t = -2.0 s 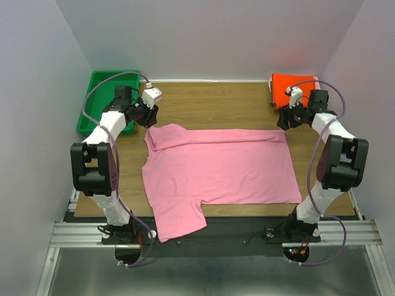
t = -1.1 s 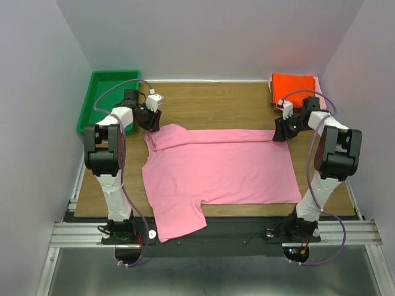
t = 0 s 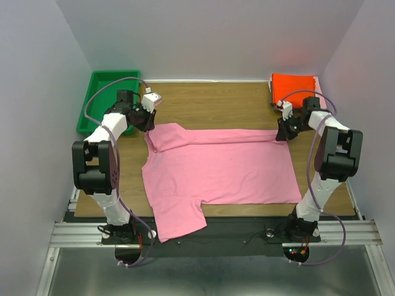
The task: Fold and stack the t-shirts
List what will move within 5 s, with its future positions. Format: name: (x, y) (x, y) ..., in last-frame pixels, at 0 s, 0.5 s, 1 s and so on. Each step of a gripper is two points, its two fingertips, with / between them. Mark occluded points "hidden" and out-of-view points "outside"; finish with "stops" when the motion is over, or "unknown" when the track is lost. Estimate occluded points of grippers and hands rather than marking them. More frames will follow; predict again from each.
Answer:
robot's left gripper: (152, 126)/(154, 127) (155, 118)/(160, 121) (177, 125)/(180, 128) (178, 127)/(179, 127) (178, 124)/(178, 124) (177, 124)/(177, 124) (177, 124)/(177, 124) (175, 124)/(175, 124) (176, 139)/(176, 139) (179, 160)/(183, 166) (166, 137)/(171, 144)
robot's right gripper: (276, 139)/(277, 139) (274, 132)/(279, 129) (273, 127)/(278, 125) (273, 133)/(278, 131) (275, 149)/(279, 146) (278, 147)/(282, 143) (279, 154)/(281, 151) (282, 151)/(282, 151) (285, 149)/(285, 149) (285, 148)/(288, 144) (269, 138)/(271, 134)

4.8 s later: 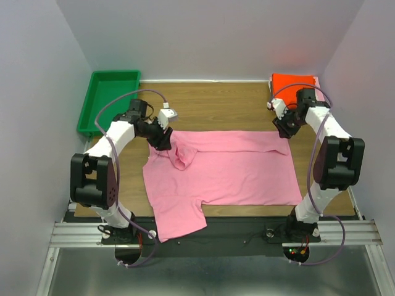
robot's left gripper: (167, 142)/(172, 148) (167, 137)/(172, 144) (167, 150)/(167, 150) (154, 165)/(154, 170) (156, 158)/(158, 167) (157, 158)/(159, 166) (161, 164)/(164, 175) (164, 162)/(168, 176) (167, 161)/(171, 175) (166, 167)/(167, 169) (164, 166)/(164, 166)
robot's right gripper: (280, 137)/(283, 133) (265, 141)/(268, 138) (269, 146)/(272, 143) (277, 150)/(280, 147) (283, 151)/(287, 146) (284, 153)/(288, 148) (233, 146)/(237, 142) (194, 163)/(200, 161) (185, 163)/(192, 164) (187, 164)/(187, 164) (186, 161)/(186, 161)

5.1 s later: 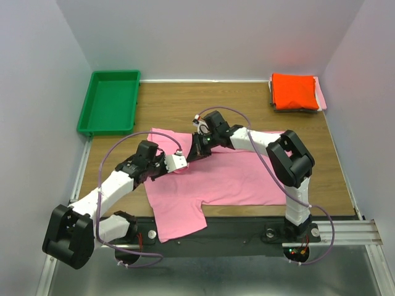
robot's left gripper: (163, 168)/(163, 168) (163, 171)/(163, 171) (163, 173)/(163, 173) (163, 176)/(163, 176) (158, 146)/(161, 154) (160, 137)/(165, 142) (158, 138)/(163, 143) (158, 138)/(160, 140) (156, 135)/(159, 137) stops
robot's right gripper: (186, 161)/(186, 161) (187, 165)/(187, 165) (189, 165)/(189, 165) (189, 167)/(190, 167) (224, 141)/(229, 141) (269, 146)/(274, 144) (280, 156)/(285, 152) (286, 152)/(286, 152) (284, 155)/(291, 149) (275, 137)/(278, 135) (273, 137)/(276, 136)

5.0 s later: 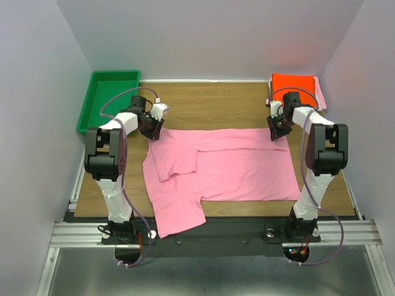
pink t-shirt: (213, 171) (211, 150) (211, 150) (211, 150) (211, 150) (211, 150) (211, 150) (210, 152) (210, 153) (212, 146) (213, 143)
robot's left gripper: (155, 136)/(159, 138) (156, 115)/(162, 119) (151, 137)/(156, 144) (154, 173)/(156, 182) (157, 173)/(159, 182) (158, 178)/(159, 186) (159, 180)/(159, 180) (157, 175)/(157, 175) (153, 179)/(153, 179) (153, 158)/(153, 158) (154, 139)/(154, 139)
robot's right gripper: (273, 139)/(276, 138) (268, 123)/(279, 118) (280, 147)/(288, 139) (283, 177)/(289, 170) (288, 180)/(293, 173) (290, 176)/(295, 169) (290, 175)/(291, 174) (294, 169)/(294, 169) (297, 174)/(297, 174) (296, 158)/(296, 158) (291, 146)/(291, 146)

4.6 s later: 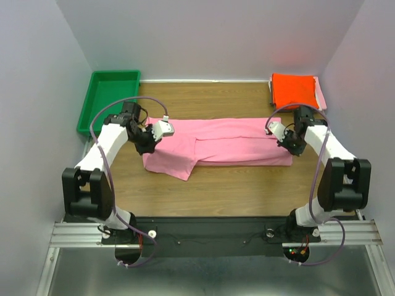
pink t-shirt: (212, 144) (213, 142) (214, 141) (214, 141) (214, 141) (214, 141) (214, 146) (214, 150) stops
robot's left gripper: (153, 151)/(153, 151) (155, 139)/(155, 139) (155, 137)/(157, 141) (140, 142)/(145, 146) (144, 159)/(149, 164) (146, 164)/(146, 164) (142, 173)/(143, 175) (144, 170)/(147, 176) (146, 162)/(148, 169) (159, 162)/(160, 173) (164, 165)/(164, 175)
robot's right gripper: (294, 154)/(294, 154) (290, 144)/(290, 144) (286, 141)/(289, 137) (284, 148)/(289, 144) (283, 156)/(289, 154) (287, 156)/(287, 156) (288, 162)/(294, 160) (243, 154)/(248, 152) (194, 182)/(199, 180) (182, 180)/(188, 180) (183, 181)/(183, 181)

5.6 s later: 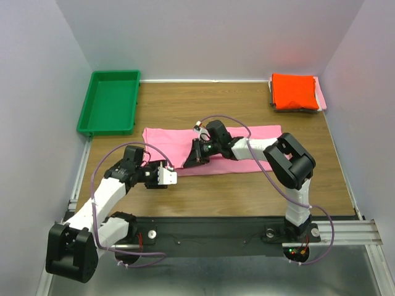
pink t-shirt: (215, 151) (215, 151) (215, 151) (215, 151) (215, 151) (215, 151) (215, 151) (214, 148) (213, 148) (209, 152) (205, 157)
robot's left gripper: (165, 169)/(165, 181) (164, 161)/(165, 168) (159, 147)/(159, 149) (159, 136)/(159, 136) (160, 129)/(161, 134) (152, 123)/(155, 128) (160, 141)/(163, 144) (164, 123)/(167, 125) (168, 104)/(172, 107) (163, 126)/(165, 127) (173, 110)/(175, 111)
robot's right gripper: (184, 166)/(184, 166) (183, 155)/(183, 155) (185, 147)/(185, 147) (186, 147)/(186, 147) (189, 143)/(191, 144) (212, 127)/(217, 129) (248, 147)/(252, 146) (246, 156)/(248, 156) (242, 152)/(244, 151) (243, 162)/(245, 161) (221, 185)/(224, 184)

